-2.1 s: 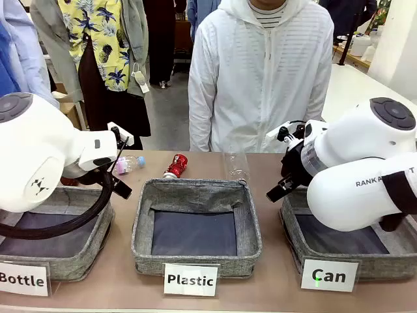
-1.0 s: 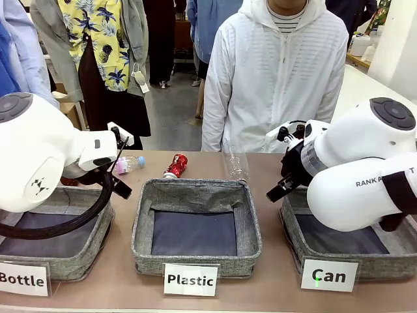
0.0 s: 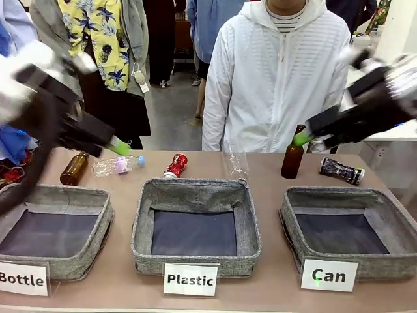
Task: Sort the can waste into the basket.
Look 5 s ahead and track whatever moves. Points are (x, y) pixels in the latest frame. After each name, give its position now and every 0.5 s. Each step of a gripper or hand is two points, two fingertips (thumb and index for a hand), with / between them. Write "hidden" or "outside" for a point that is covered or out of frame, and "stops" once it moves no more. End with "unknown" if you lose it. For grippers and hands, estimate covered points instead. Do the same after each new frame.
brown glass bottle: (76, 168) (76, 168) (76, 168) (76, 168) (75, 167) (75, 166) (71, 179) (66, 195) (72, 223) (69, 231) (61, 234)
hand on the left: outside (225, 151)/(220, 156) (161, 81)/(167, 91) (100, 112)/(92, 117) (88, 142)/(73, 141) (89, 166)/(68, 159) (88, 177)/(61, 175) (87, 185)/(54, 191) (92, 208)/(63, 216) (107, 191)/(85, 198) (123, 164)/(109, 170)
robot's left gripper: (127, 150)/(105, 152) outside outside outside outside outside outside outside outside outside outside
robot's right gripper: (325, 147)/(300, 140) outside/(415, 119) outside outside (404, 150)/(380, 133) (392, 166)/(363, 164) (367, 156)/(349, 163) (351, 152)/(353, 170) (340, 161)/(342, 177) (333, 165)/(334, 180) (329, 176)/(329, 179)

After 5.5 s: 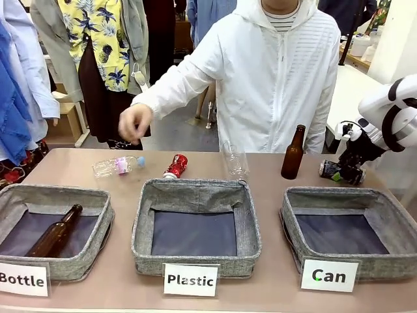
large clear plastic bottle: (237, 165) (237, 165) (237, 165) (235, 161) (226, 140) (217, 120) (188, 147) (162, 202) (157, 223) (159, 225) (160, 226)
black Pepsi can: (342, 173) (355, 183) (367, 193) (374, 205) (358, 220) (343, 235) (340, 239) stops
hand on the left: (140, 136)/(134, 142) (182, 143)/(167, 153) (223, 149)/(201, 165) (255, 150)/(225, 168) (245, 131)/(214, 133) (235, 111)/(202, 99) (211, 141)/(164, 137) (190, 193)/(135, 201) (193, 187)/(152, 194) (205, 149)/(190, 153) (216, 134)/(211, 138)
robot's right gripper: (331, 177)/(331, 178) (340, 163)/(340, 163) (359, 184)/(359, 184) (356, 215)/(356, 215) (352, 196)/(361, 215) (355, 198)/(363, 216) (353, 192)/(362, 212) (350, 161)/(357, 153) (353, 142)/(361, 118) (351, 148)/(358, 127) (352, 148)/(359, 127)

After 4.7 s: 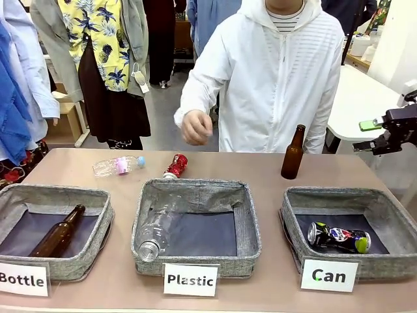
small plastic bottle with blue cap: (118, 166) (118, 166) (118, 166) (118, 166) (122, 155) (134, 124) (156, 132) (193, 197) (205, 228) (199, 235) (195, 239)
hand on the left: (210, 133)/(205, 137) (220, 134)/(215, 138) (172, 128)/(166, 130) (133, 149)/(117, 147) (124, 159)/(97, 155) (139, 125)/(106, 120) (166, 128)/(130, 124) (210, 187)/(179, 183) (234, 188)/(212, 188) (245, 150)/(235, 155) (253, 126)/(250, 133)
robot's left gripper: outside outside (126, 112)/(101, 128) (41, 85)/(39, 113) outside outside outside (22, 126)/(25, 156) (50, 130)/(52, 155) (116, 142)/(105, 158) (133, 140)/(115, 152)

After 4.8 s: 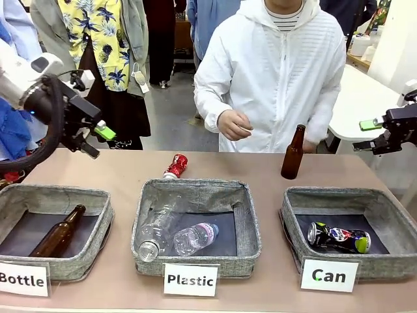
brown glass bottle: (294, 154) (294, 154) (290, 148) (278, 133) (252, 105) (244, 107) (175, 114) (92, 150) (65, 187) (39, 225) (37, 233)
hand on the left: (252, 128)/(249, 135) (253, 123)/(252, 130) (252, 123)/(252, 130) (253, 121)/(253, 131) (254, 109)/(254, 121) (249, 114)/(248, 121) (186, 124)/(173, 121) (109, 154)/(88, 146) (91, 164)/(73, 161) (74, 174)/(58, 176) (171, 123)/(164, 130)
hand on the right: (299, 147)/(304, 154) (289, 123)/(310, 131) (284, 122)/(291, 130) (278, 110)/(276, 116) (252, 81)/(252, 86) (252, 90)/(250, 94) (266, 114)/(264, 116) (283, 140)/(285, 147) (283, 139)/(285, 146) (284, 138)/(285, 145) (282, 129)/(283, 135)
robot's left gripper: (114, 138)/(101, 154) (164, 148)/(138, 152) (168, 153)/(140, 155) (174, 144)/(146, 149) (165, 136)/(137, 143) (78, 129)/(54, 148) (56, 116)/(38, 138) outside outside outside outside

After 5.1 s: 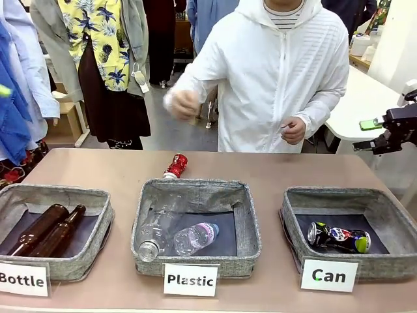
robot's left gripper: (15, 95)/outside (139, 115)/(107, 130) (180, 149)/(151, 154) (187, 155)/(158, 159) (190, 160)/(161, 160) (193, 161)/(166, 157) (195, 164)/(170, 163) (201, 170)/(177, 168) (202, 171)/(178, 169) (199, 168)/(175, 166) (193, 162)/(169, 158)

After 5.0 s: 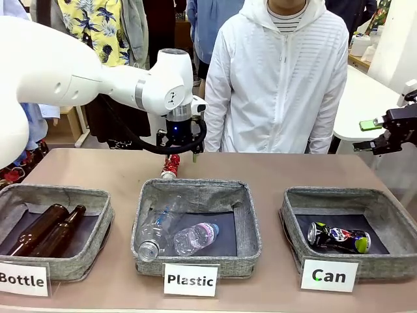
crushed red can: (171, 166) (171, 166) (171, 166) (171, 166) (171, 166) (172, 165) (157, 171) (131, 182) (147, 174) (198, 157) (286, 137)
robot's left gripper: (193, 162)/(169, 158) (184, 159)/(160, 156) (181, 171)/(157, 169) (179, 175)/(161, 174) (174, 173)/(169, 173) (177, 173)/(171, 172) (175, 154)/(169, 155) (147, 178)/(141, 177) (141, 188)/(136, 187) (210, 155)/(203, 152) (312, 159)/(308, 153)
robot's right gripper: (352, 148)/(359, 127) (352, 148)/(359, 127) (352, 148)/(359, 127) (352, 148)/(359, 127) (352, 148)/(359, 127) (352, 148)/(359, 127) (352, 148)/(359, 127) (352, 148)/(359, 127) (352, 148)/(359, 127) (392, 156)/(398, 138) outside

